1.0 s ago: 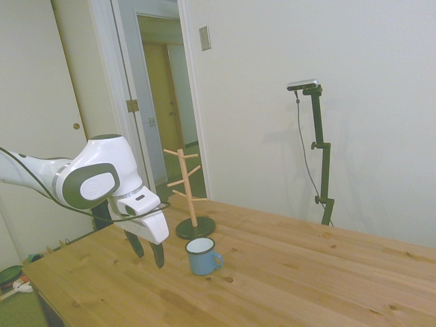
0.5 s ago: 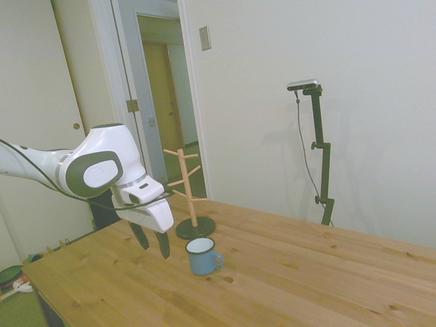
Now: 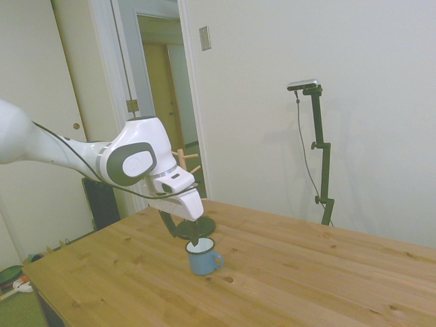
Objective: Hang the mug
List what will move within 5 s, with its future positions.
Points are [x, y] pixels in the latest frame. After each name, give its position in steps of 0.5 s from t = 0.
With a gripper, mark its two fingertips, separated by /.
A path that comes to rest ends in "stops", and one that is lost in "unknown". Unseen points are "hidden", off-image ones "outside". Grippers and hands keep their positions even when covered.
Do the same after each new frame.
blue mug: [203, 257] [203, 257] [203, 257] [203, 257] [202, 256] [201, 255] [200, 254] [184, 238] [164, 218] [149, 200] [150, 191]
gripper: [195, 243]/[177, 235] [197, 240]/[180, 233] [200, 243]/[183, 236] [202, 243]/[185, 237] [197, 248]/[184, 242] [194, 249]/[189, 247] [192, 249]/[192, 249] [178, 238]/[178, 238] [147, 214]/[147, 214] [143, 197]/[143, 197] [144, 188]/[144, 188]

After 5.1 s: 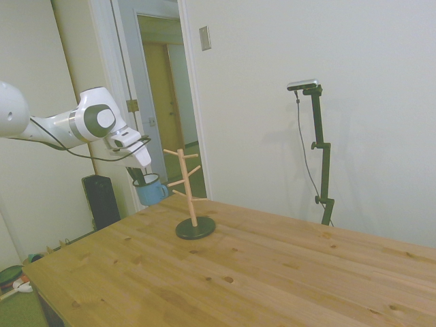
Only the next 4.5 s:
blue mug: [150, 189] [154, 184] [155, 182] [156, 182] [158, 181] [163, 181] [168, 180] [173, 191] [177, 199] [177, 198]
gripper: [145, 187]/[145, 187] [150, 181]/[150, 181] [151, 179]/[151, 179] [150, 180]/[150, 180] [153, 178]/[153, 178] [158, 178]/[158, 178] [164, 177]/[164, 177] [166, 177]/[165, 177] [167, 174]/[161, 173] [145, 185]/[133, 181]

